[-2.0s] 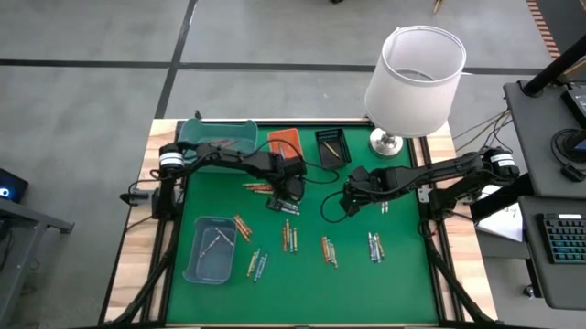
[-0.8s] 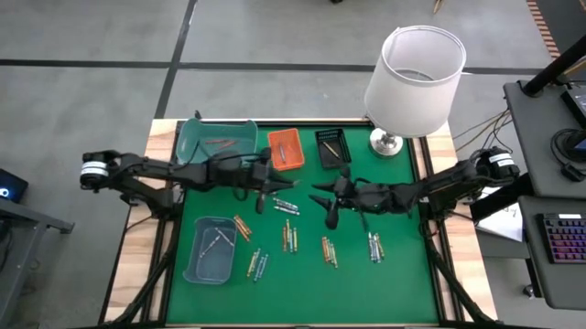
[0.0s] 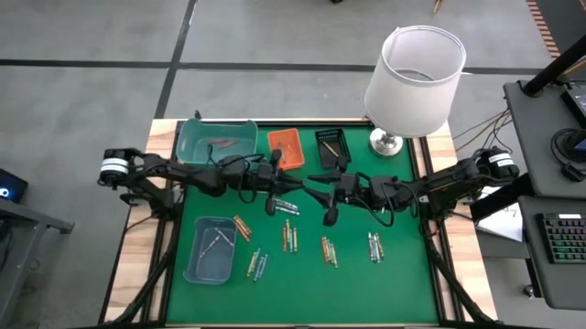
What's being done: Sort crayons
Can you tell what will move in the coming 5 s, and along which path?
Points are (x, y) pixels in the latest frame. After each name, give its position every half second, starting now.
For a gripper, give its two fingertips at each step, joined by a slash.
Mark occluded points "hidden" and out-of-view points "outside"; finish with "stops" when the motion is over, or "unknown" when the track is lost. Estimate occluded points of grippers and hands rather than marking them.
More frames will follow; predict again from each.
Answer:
yellow crayon: (304, 184) hidden hidden hidden hidden hidden (329, 154) stops
robot's left gripper: (304, 184)/(304, 184) (310, 185)/(310, 186) (300, 171)/(301, 179) (288, 163)/(290, 172) (291, 167)/(293, 176) (284, 177)/(286, 185) (275, 200)/(276, 209) (277, 226)/(278, 234) (285, 234)/(287, 242) (286, 228)/(291, 235) (281, 233)/(287, 239)
robot's right gripper: (304, 187)/(306, 177) (306, 177)/(306, 176) (319, 150)/(320, 149) (330, 141)/(331, 140) (324, 145)/(330, 142) (311, 174)/(315, 170) (318, 202)/(320, 198) (321, 215)/(322, 211) (321, 212)/(322, 207) (323, 213)/(324, 208) (328, 214)/(329, 209)

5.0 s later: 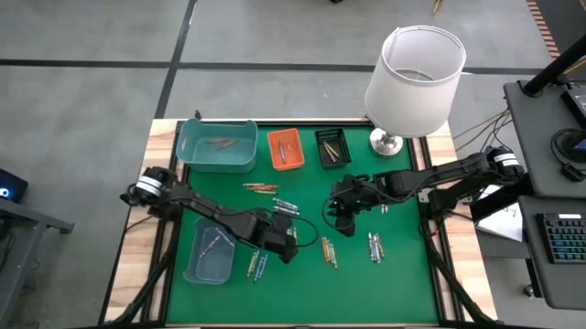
blue crayon: (255, 260) (255, 260) (255, 260) (255, 260) (255, 261) (251, 262) hidden (292, 228) (280, 192) (276, 175) (277, 170)
yellow crayon: (251, 264) (251, 264) (251, 264) (251, 264) (250, 263) (243, 259) (238, 256) stops
robot's left gripper: (281, 233)/(287, 239) (275, 247)/(281, 253) (266, 251)/(271, 257) (265, 252)/(269, 258) (266, 253)/(268, 256) (270, 254)/(270, 254) (285, 243)/(285, 243) (294, 228)/(294, 228) (279, 184)/(279, 184) (276, 179)/(276, 179) (276, 178)/(276, 180)
robot's right gripper: (328, 214)/(329, 209) (328, 214)/(329, 209) (328, 214)/(329, 209) (328, 212)/(329, 207) (328, 212)/(329, 207) (328, 212)/(329, 207) (327, 212)/(328, 207) (305, 208)/(305, 202) (279, 190)/(279, 184) (262, 188)/(262, 183) (265, 185)/(265, 183)

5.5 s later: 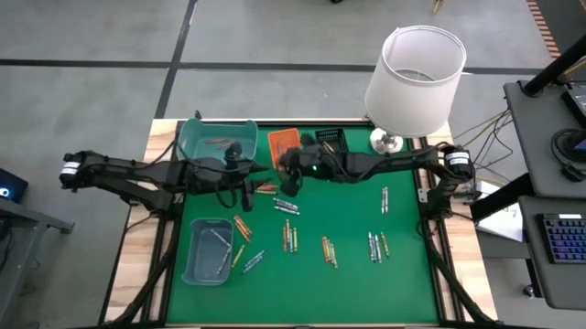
blue crayon: (278, 164) hidden hidden (289, 155) stops
robot's right gripper: (278, 160)/(278, 159) (290, 150)/(291, 148) (288, 152)/(293, 146) (315, 180)/(318, 174) (362, 194)/(367, 189) (381, 202)/(387, 199) (378, 202)/(383, 199) (377, 203)/(382, 199) (377, 202)/(383, 199) (377, 202)/(383, 198) (369, 198)/(375, 195)

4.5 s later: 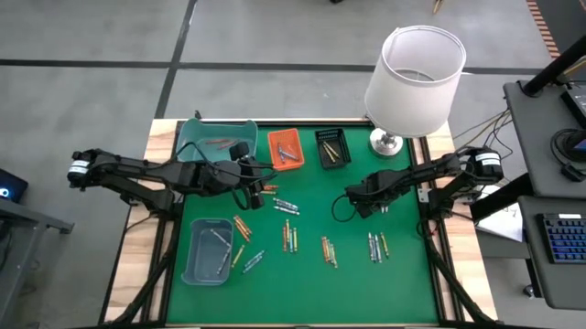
gray crayon: (383, 201) (377, 199) (371, 200) (367, 198) (313, 178) (294, 184) (288, 188) (287, 183) (283, 175) hidden hidden
robot's left gripper: (274, 165)/(276, 173) (275, 163)/(278, 172) (276, 163)/(278, 172) (281, 172)/(283, 180) (284, 187)/(284, 196) (290, 187)/(290, 195) (299, 189)/(299, 196) (293, 183)/(293, 183) (284, 173)/(284, 174) (261, 170)/(261, 170) (224, 208)/(224, 208)
robot's right gripper: (377, 202)/(383, 198) (369, 198)/(375, 195) (363, 198)/(368, 195) (359, 195)/(360, 195) (312, 178)/(312, 178) (293, 182)/(293, 181) (286, 187)/(285, 187) (284, 179)/(284, 178) (284, 172)/(286, 165) (284, 169)/(287, 160) (290, 159)/(293, 151)

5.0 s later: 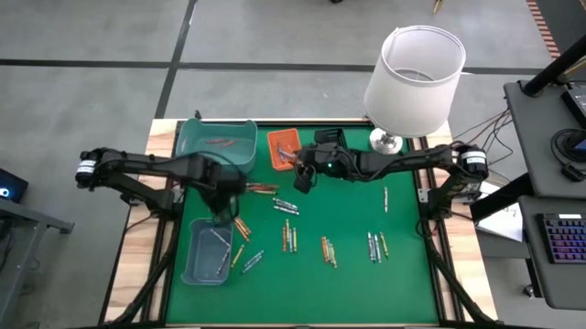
robot's left gripper: (224, 208)/(224, 208) (202, 235)/(202, 236) (202, 234)/(203, 237) (208, 243)/(208, 246) (212, 237)/(212, 240) (229, 222)/(228, 225) (262, 215)/(261, 218) (262, 211)/(262, 214) (258, 217)/(257, 219) (253, 221)/(252, 224) (253, 220)/(251, 226)
robot's right gripper: (290, 159)/(293, 151) (295, 147)/(300, 140) (300, 159)/(304, 152) (317, 180)/(321, 174) (338, 185)/(342, 179) (372, 185)/(377, 179) (310, 191)/(312, 186) (300, 192)/(301, 187) (306, 195)/(307, 190) stops

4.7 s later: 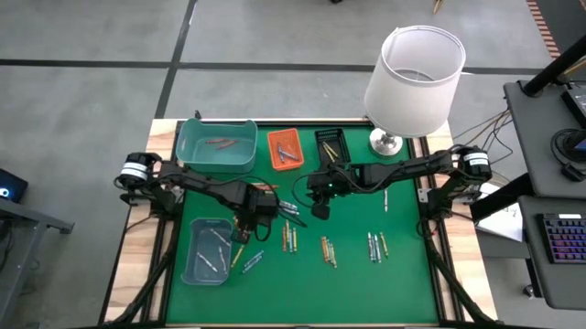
gray crayon: (207, 261) (207, 261) (207, 261) (207, 261) (207, 261) (217, 260) (222, 258) stops
orange crayon: (242, 231) (242, 231) (242, 231) (242, 231) (242, 231) (242, 229) (241, 225) (241, 222) (242, 219) stops
robot's left gripper: (253, 221)/(251, 225) (253, 220)/(251, 227) (249, 221)/(247, 228) (249, 222)/(247, 229) (249, 221)/(247, 228) (253, 207)/(251, 214) (254, 204)/(253, 209) (255, 201)/(254, 206) (262, 202)/(261, 207) (264, 202)/(263, 208) (265, 204)/(266, 210)
robot's right gripper: (305, 195)/(306, 190) (305, 195)/(306, 189) (305, 195)/(306, 189) (305, 194)/(306, 189) (305, 194)/(306, 189) (305, 194)/(306, 189) (304, 194)/(305, 189) (303, 194)/(305, 189) (295, 190)/(297, 185) (300, 218)/(302, 214) (315, 234)/(318, 231)

